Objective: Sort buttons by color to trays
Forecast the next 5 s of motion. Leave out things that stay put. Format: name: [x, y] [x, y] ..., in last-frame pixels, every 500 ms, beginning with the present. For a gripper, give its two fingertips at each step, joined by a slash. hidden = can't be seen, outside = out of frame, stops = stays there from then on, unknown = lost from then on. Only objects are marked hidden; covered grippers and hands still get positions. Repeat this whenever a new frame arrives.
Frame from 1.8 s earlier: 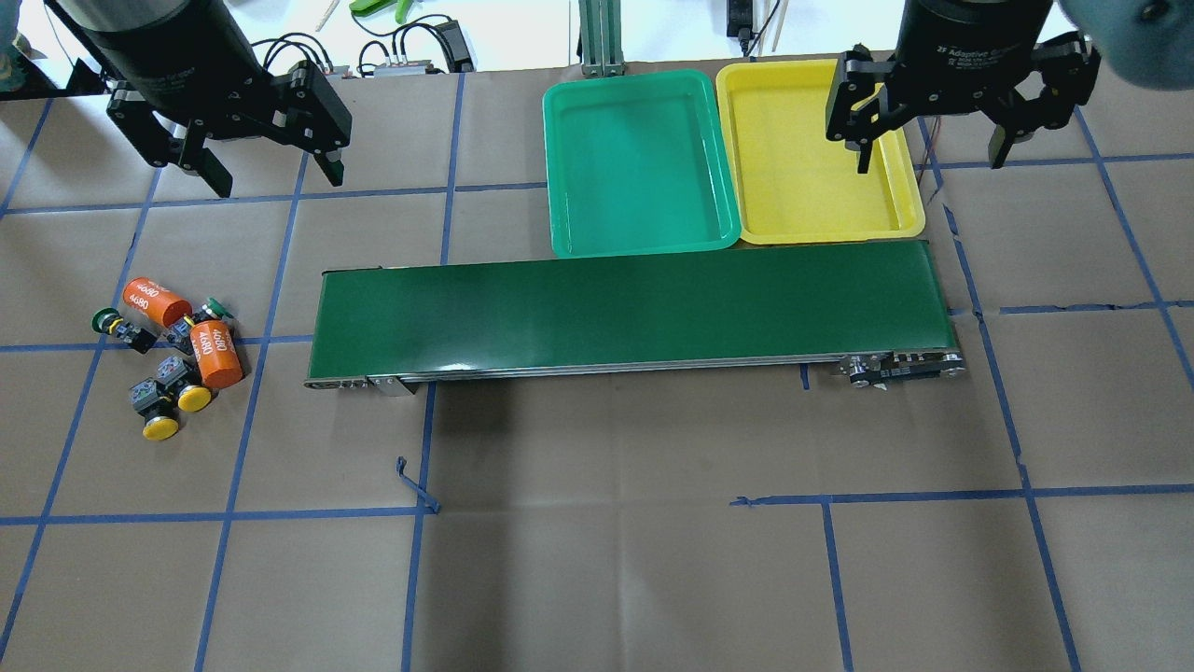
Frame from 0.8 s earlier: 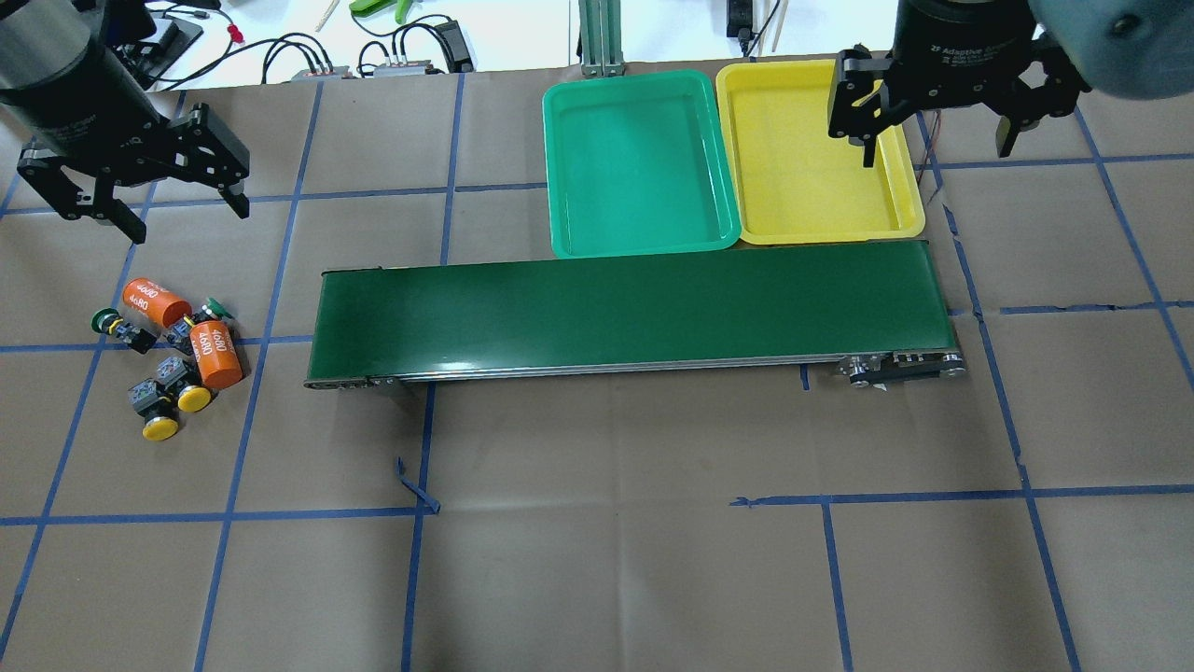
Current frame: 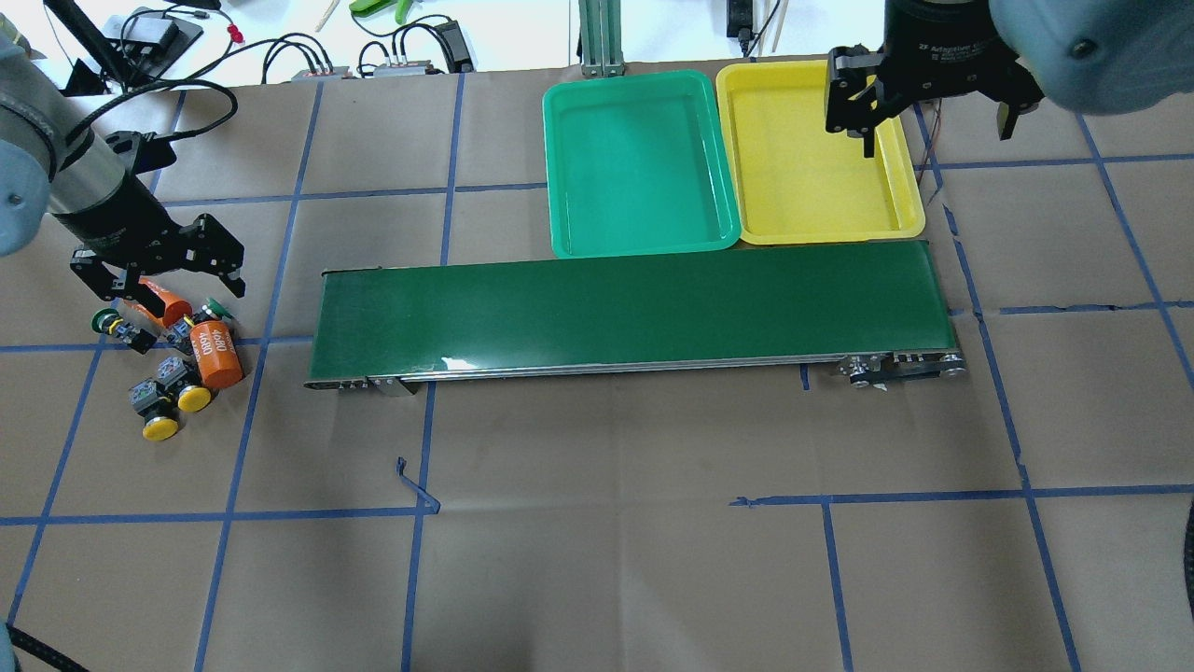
orange cylinder labeled 4680: [216, 353] [216, 353] [219, 354] [227, 357] [236, 357] [243, 333] [261, 296] [318, 274] [371, 283] [389, 292] [419, 317]
robot's left gripper: [176, 317]/[246, 299] [187, 336]/[251, 321] [198, 340]/[261, 327] [215, 350]/[275, 337] [227, 364]/[276, 354] [230, 357]/[264, 351] [252, 295]/[288, 293] [308, 275]/[344, 278] [371, 275]/[391, 299] [388, 289]/[385, 320] [410, 294]/[401, 338]
robot's right gripper: [873, 146]/[995, 130] [872, 146]/[994, 130] [870, 150]/[990, 135] [867, 155]/[986, 140] [851, 160]/[968, 148] [822, 168]/[935, 161] [777, 178]/[885, 178] [752, 184]/[854, 182] [735, 203]/[824, 180] [747, 263]/[790, 202] [780, 307]/[784, 237]

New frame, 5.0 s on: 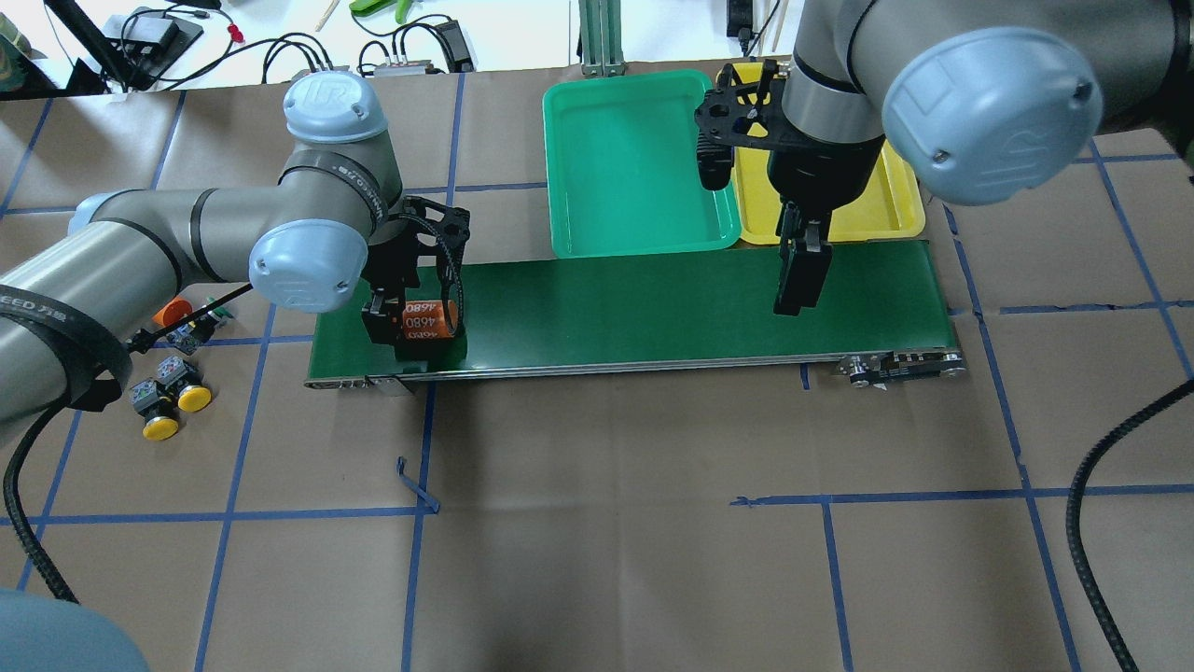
orange cylinder labeled 4680: [422, 319] [458, 319] [494, 314] [532, 313] [575, 310] [613, 309] [652, 307] [694, 305] [733, 303] [767, 301] [801, 299]
orange cylinder labeled 4680: [157, 302] [157, 302] [157, 302] [157, 302] [157, 302] [157, 302] [157, 302] [153, 298] [146, 290] [215, 280] [289, 271]
robot's left gripper: [410, 290]/[400, 338] [339, 254]/[340, 314] [213, 252]/[233, 305] [172, 252]/[193, 300] [179, 254]/[174, 308] [184, 279]/[161, 331] [182, 287]/[155, 336] [182, 302]/[165, 334] [172, 291]/[159, 320] [219, 263]/[210, 292] [346, 257]/[344, 286]
robot's right gripper: [781, 308]/[785, 237] [784, 314]/[783, 243] [784, 313]/[784, 242] [785, 313]/[785, 242] [785, 314]/[785, 243] [785, 320]/[785, 250] [769, 342]/[765, 269] [758, 343]/[745, 268] [750, 336]/[733, 262] [742, 337]/[731, 262] [739, 332]/[731, 256]

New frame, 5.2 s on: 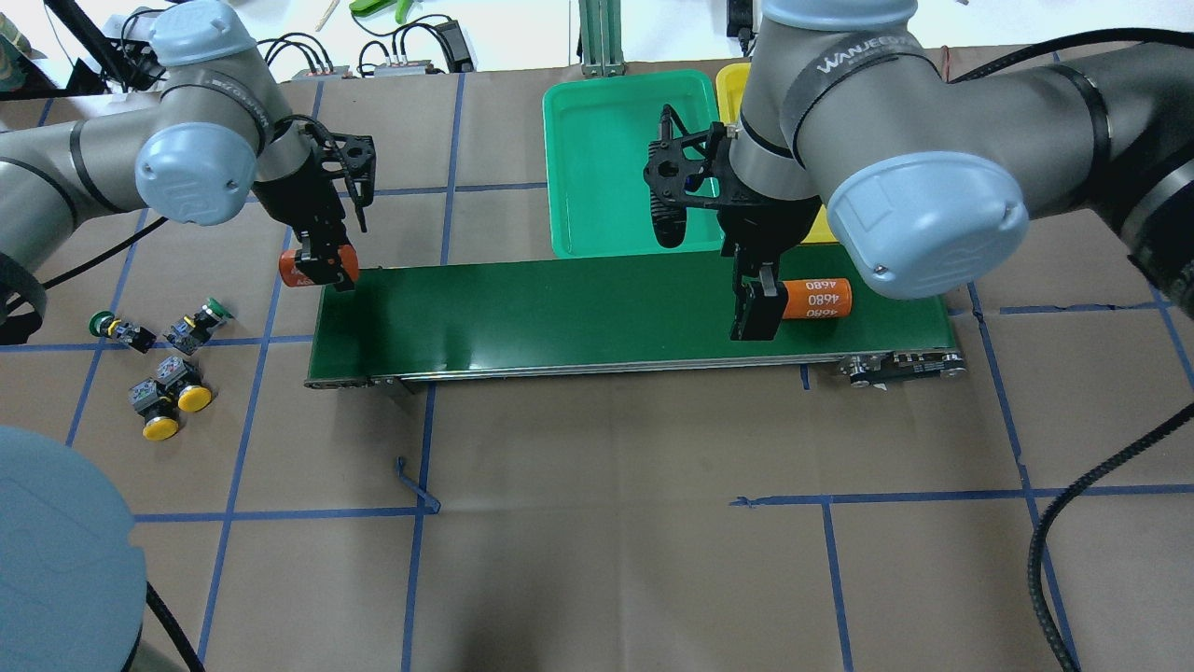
orange cylinder labeled 4680: [815, 299] [863, 297] [908, 295] [951, 299] [1004, 312] [1028, 324] [1032, 332] [1036, 347] [1041, 363] stops
orange cylinder labeled 4680: [319, 267] [380, 310] [421, 308] [456, 307] [494, 305] [528, 303] [558, 301] [603, 299] [648, 297] [689, 295] [728, 293]
green push button: [196, 325] [196, 325] [196, 325] [196, 325] [196, 325] [194, 323] [192, 321] [267, 299] [346, 276] [382, 302] [426, 339]
robot's left gripper: [377, 272]/[375, 301] [394, 293]/[392, 336] [326, 273]/[334, 324] [210, 268]/[233, 310] [175, 283]/[206, 319] [182, 308]/[207, 336] [185, 313]/[195, 325] [221, 282]/[227, 296] [341, 269]/[339, 288] [388, 299]/[384, 318] [333, 271]/[327, 324]

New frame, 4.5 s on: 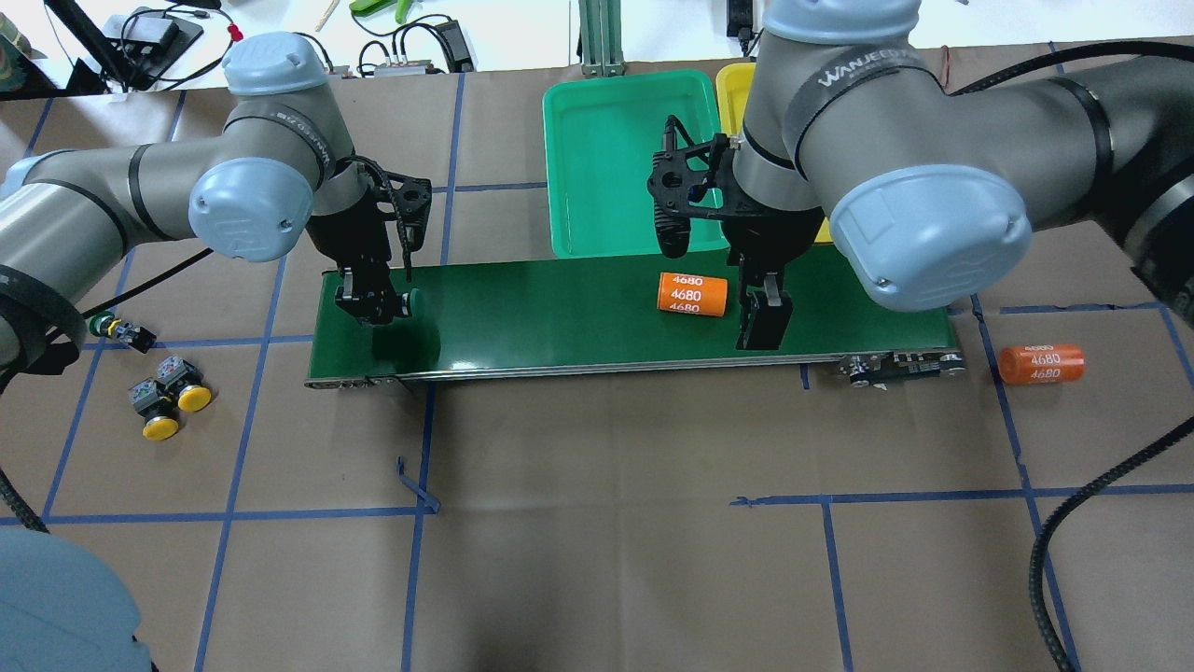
orange cylinder labeled 4680: [692, 295] [731, 293] [771, 291] [807, 289] [840, 286] hidden hidden hidden hidden [1024, 327] [1024, 327]
green push button: [384, 304] [429, 341] [468, 339] [505, 337] [537, 335] [580, 332] [626, 329] [660, 326] [690, 303] [686, 216] [655, 179]
robot's left gripper: [388, 299]/[384, 319] [324, 271]/[318, 324] [210, 302]/[218, 351] [178, 331]/[204, 369] [173, 344]/[205, 381] [174, 350]/[190, 397] [195, 353]/[175, 410] [211, 369]/[176, 424] [214, 365]/[180, 419] [210, 358]/[178, 410] [203, 370]/[186, 400]
robot's right gripper: [745, 341]/[737, 265] [745, 344]/[738, 267] [738, 348]/[732, 271] [700, 331]/[697, 256] [634, 324]/[635, 254] [599, 345]/[602, 281] [633, 357]/[632, 295] [677, 347]/[678, 306] [710, 314]/[709, 290] [722, 222]/[720, 197] [663, 180]/[660, 159]

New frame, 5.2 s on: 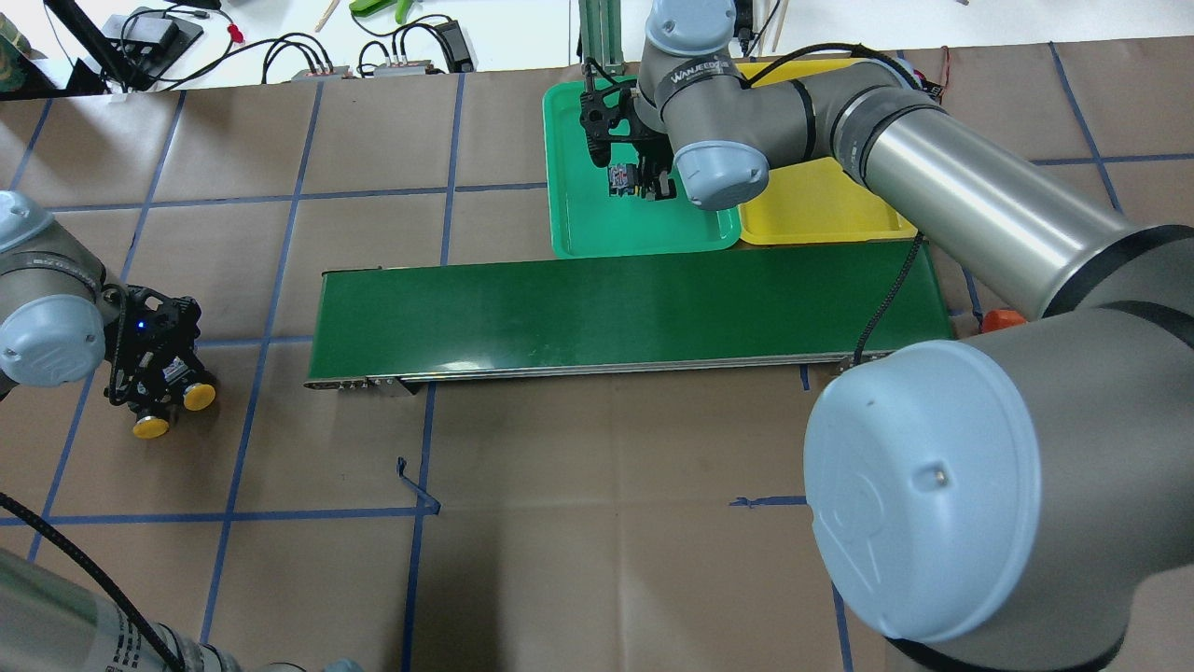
yellow push button: [188, 383] [193, 366] [247, 344] [316, 328] [360, 323] [391, 322] [422, 321] [462, 320] [503, 317] [539, 316] [579, 314]
robot's left gripper: [201, 369]/[184, 399] [194, 356]/[187, 387] [244, 335]/[246, 366] [316, 312]/[325, 340] [345, 308]/[357, 339] [306, 278]/[319, 333] [223, 301]/[212, 361] [175, 345]/[128, 401] [149, 371]/[95, 425] [161, 375]/[113, 424] [170, 382]/[126, 427]
robot's right gripper: [650, 190]/[647, 169] [658, 203]/[649, 150] [707, 225]/[695, 162] [740, 272]/[730, 199] [749, 284]/[741, 210] [753, 298]/[747, 226] stops

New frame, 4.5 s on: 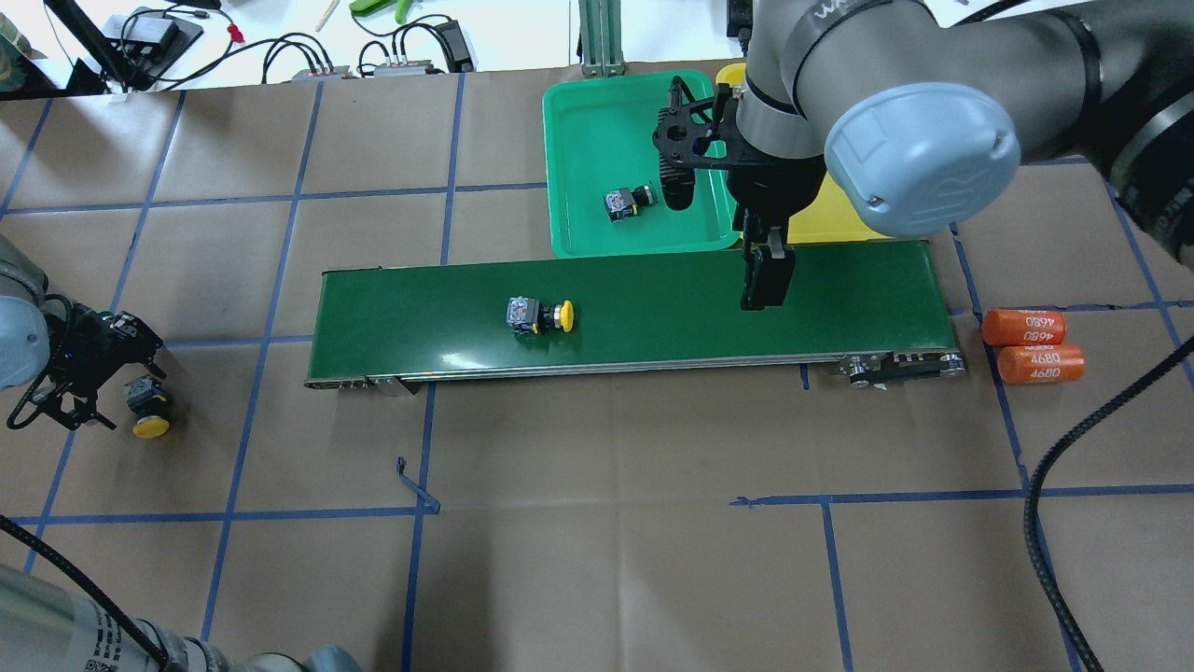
yellow push button: [541, 315] [581, 313] [621, 311] [661, 309] [700, 307] [736, 305] [770, 304] [804, 278] [822, 194] [807, 172] [797, 187]
yellow push button: [149, 407] [148, 390] [146, 374] [176, 351] [274, 314] [336, 303] [377, 307] [420, 309] [465, 307] [502, 305] [539, 304]
robot's left gripper: [162, 376]/[115, 424] [170, 382]/[127, 426] [156, 385]/[134, 410] [169, 338]/[160, 365] [260, 294]/[261, 319] [348, 289]/[351, 315] [367, 283]/[370, 323] [285, 256]/[292, 311] [201, 258]/[191, 316] [152, 264]/[129, 320] [141, 289]/[109, 342]
robot's right gripper: [750, 303]/[743, 231] [747, 302]/[741, 230] [745, 302]/[739, 230] [741, 304]/[731, 234] [721, 315]/[710, 249] [737, 324]/[724, 263] [786, 332]/[777, 276] [825, 291]/[819, 264] [832, 203]/[825, 176] [813, 171]/[806, 147] [832, 176]/[818, 121]

